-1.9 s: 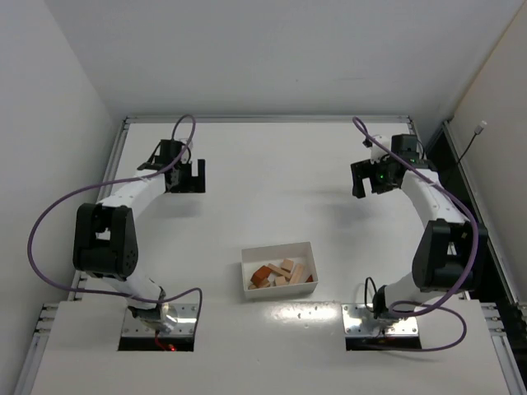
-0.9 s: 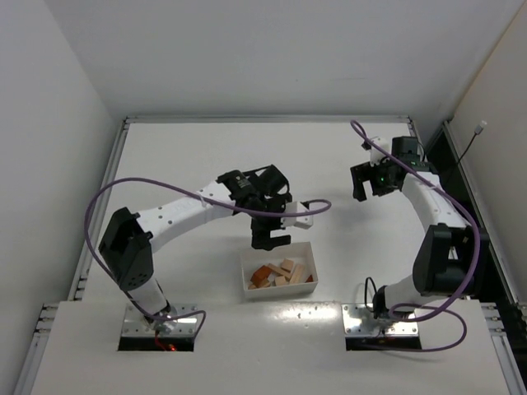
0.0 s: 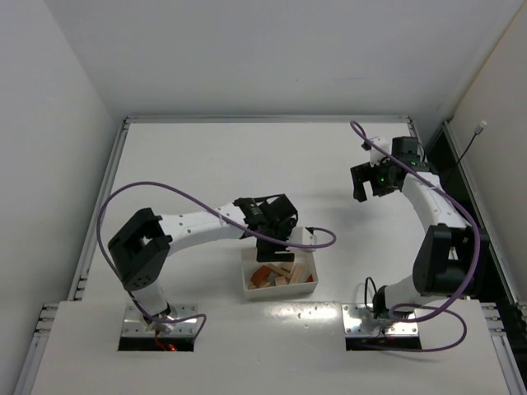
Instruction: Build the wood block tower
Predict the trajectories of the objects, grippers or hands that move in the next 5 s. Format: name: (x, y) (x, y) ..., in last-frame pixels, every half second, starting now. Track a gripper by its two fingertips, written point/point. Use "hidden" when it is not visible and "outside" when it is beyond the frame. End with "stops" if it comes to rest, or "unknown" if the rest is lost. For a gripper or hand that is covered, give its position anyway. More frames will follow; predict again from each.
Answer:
white plastic bin: (279, 269) (279, 266) (274, 230) (250, 196) (252, 189) (260, 192) (262, 182) (261, 160) (246, 153) (218, 151) (191, 153)
long wooden plank: (279, 271) (278, 267) (269, 226) hidden hidden hidden hidden hidden hidden hidden (273, 207)
long wooden plank: (296, 274) (296, 270) (285, 223) hidden hidden hidden hidden hidden (291, 203) stops
red triangular block: (310, 280) (308, 275) (295, 222) hidden hidden hidden hidden hidden (295, 195) stops
red arch block: (261, 275) (259, 270) (259, 241) hidden (249, 211) hidden (287, 219) stops
small wooden cube: (287, 265) (287, 261) (274, 219) hidden hidden hidden hidden hidden hidden hidden (258, 214)
small wooden cube: (281, 281) (278, 277) (277, 237) hidden hidden hidden hidden (282, 212) stops
striped brown wooden block: (259, 285) (256, 279) (264, 249) hidden hidden hidden hidden (273, 225) stops
robot's left gripper: (275, 243)/(273, 260) (273, 249)/(273, 249) (256, 211)/(256, 211) (236, 180)/(236, 180) (248, 178)/(248, 178) (265, 182)/(265, 182) (263, 174)/(263, 174) (271, 152)/(271, 152) (242, 143)/(242, 143) (213, 136)/(213, 136) (168, 150)/(168, 150)
robot's right gripper: (354, 196)/(378, 187) (355, 199)/(378, 190) (360, 197)/(384, 188) (373, 185)/(399, 178) (383, 184)/(411, 178) (383, 193)/(411, 186) (380, 194)/(408, 188) (378, 195)/(405, 189) (376, 195)/(404, 189) (367, 194)/(390, 189) (362, 180)/(383, 174)

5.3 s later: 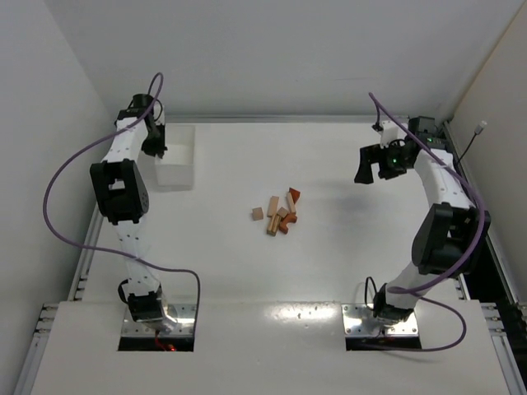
robot's left gripper: (162, 157)/(163, 157) (144, 160)/(162, 159) (140, 146)/(164, 145) (243, 131)/(256, 145) (259, 196)/(267, 203) (267, 204)/(278, 208) (272, 197)/(282, 201) (269, 199)/(278, 202) (272, 202)/(281, 205) (279, 205)/(289, 210) (278, 200)/(288, 204)
robot's right gripper: (356, 180)/(376, 174) (353, 182)/(374, 174) (350, 188)/(369, 180) (349, 189)/(369, 181) (353, 187)/(375, 179) (356, 190)/(378, 183) (359, 192)/(382, 185) stops

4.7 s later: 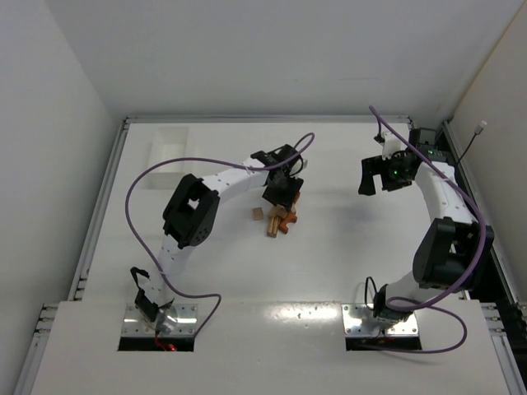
long wooden plank: (276, 208) (276, 207) (276, 207) (272, 207) (276, 207) (280, 205) (281, 202) (274, 198) (267, 196) stops
red arch block: (287, 223) (287, 223) (287, 223) (287, 223) (288, 223) (291, 227) (298, 236) (303, 242) stops
small wooden cube: (282, 212) (282, 212) (282, 212) (282, 213) (283, 214) (285, 219) (287, 238) (289, 249) stops
striped brown wooden block: (273, 226) (273, 226) (273, 226) (273, 226) (273, 226) (272, 229) (266, 236) (262, 241) stops
robot's left gripper: (279, 206)/(289, 210) (279, 198)/(289, 202) (276, 199)/(286, 203) (275, 205)/(277, 205) (274, 197)/(276, 199) (291, 222)/(293, 225) (289, 233)/(291, 235) (277, 182)/(281, 183) (266, 193)/(270, 193) (263, 190)/(280, 192) (304, 181)/(304, 181)

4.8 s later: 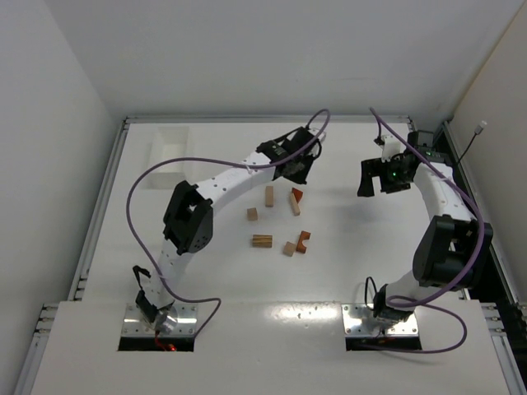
long wooden plank: (294, 205) (294, 205) (292, 206) (286, 210) (283, 211) (283, 211) (283, 211) (284, 210) (284, 201) (282, 188) (280, 196)
red triangular block: (297, 195) (297, 196) (297, 204) (300, 221) stops
robot's left gripper: (300, 179)/(300, 179) (291, 185)/(291, 185) (300, 201)/(300, 201) (293, 230)/(293, 230) (280, 167)/(297, 176) (218, 140)/(246, 140) (176, 139)/(203, 134) (170, 143)/(198, 137) (179, 152)/(206, 147) (184, 153)/(210, 150) (184, 153)/(211, 150)
robot's right gripper: (358, 193)/(381, 189) (358, 193)/(380, 189) (358, 192)/(380, 187) (357, 192)/(378, 187) (329, 194)/(348, 190) (300, 200)/(320, 199) (281, 207)/(299, 206) (282, 213)/(287, 213) (288, 202)/(289, 202) (282, 195)/(283, 196) (281, 198)/(282, 198)

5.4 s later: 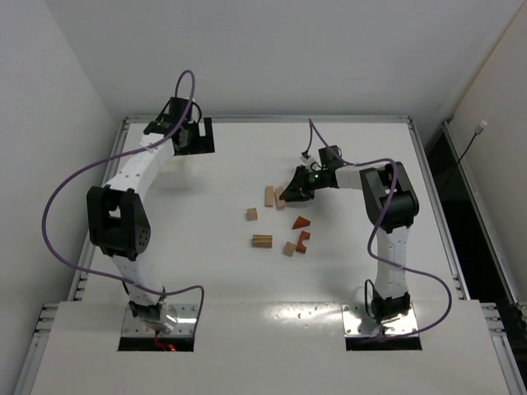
robot's left gripper: (184, 153)/(210, 150) (185, 153)/(211, 151) (186, 155)/(212, 153) (188, 158)/(213, 155) (188, 158)/(214, 156) (186, 158)/(212, 156) (187, 159)/(212, 156) (188, 159)/(213, 156) (189, 159)/(214, 156) (196, 182)/(219, 182) (239, 212)/(253, 222)
robot's right gripper: (281, 199)/(282, 199) (280, 196)/(282, 198) (278, 195)/(283, 199) (279, 190)/(288, 195) (278, 191)/(287, 196) (270, 195)/(279, 199) (269, 195)/(279, 199) (269, 193)/(279, 196) (284, 196)/(296, 201) (301, 184)/(313, 182) (329, 210)/(343, 202)

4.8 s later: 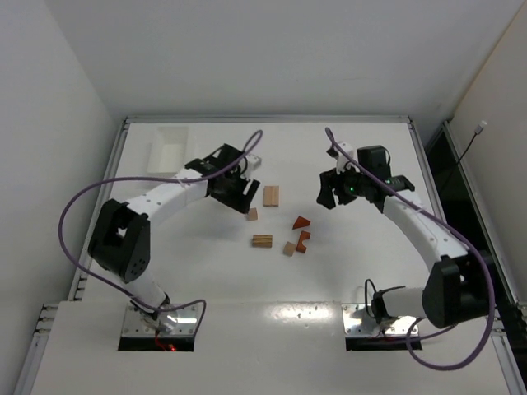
robot's left gripper: (232, 203)/(247, 211) (242, 203)/(255, 215) (248, 202)/(256, 213) (251, 206)/(257, 216) (250, 211)/(255, 219) (249, 213)/(252, 219) (254, 207)/(255, 208) (255, 209)/(258, 214) (252, 200)/(259, 211) (252, 204)/(258, 214) (252, 207)/(255, 211)
robot's right gripper: (318, 200)/(331, 193) (339, 210)/(353, 202) (344, 210)/(358, 203) (344, 212)/(358, 206) (345, 212)/(359, 206) (344, 212)/(359, 207) (345, 206)/(359, 201) (346, 204)/(361, 199) stops

